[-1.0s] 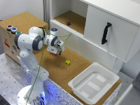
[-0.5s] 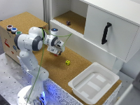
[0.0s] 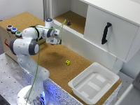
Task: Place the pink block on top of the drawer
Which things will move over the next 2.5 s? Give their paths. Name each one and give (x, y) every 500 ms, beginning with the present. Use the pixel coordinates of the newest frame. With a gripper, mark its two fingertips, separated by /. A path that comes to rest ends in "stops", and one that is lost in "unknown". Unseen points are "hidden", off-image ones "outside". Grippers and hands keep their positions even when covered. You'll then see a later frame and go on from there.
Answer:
pink block: (52, 43) (42, 31) hidden hidden hidden hidden
gripper: (54, 41)/(51, 41) (44, 28)/(41, 29) (34, 23)/(31, 24) (29, 22)/(26, 23) (28, 24)/(25, 25) (30, 20)/(24, 23)

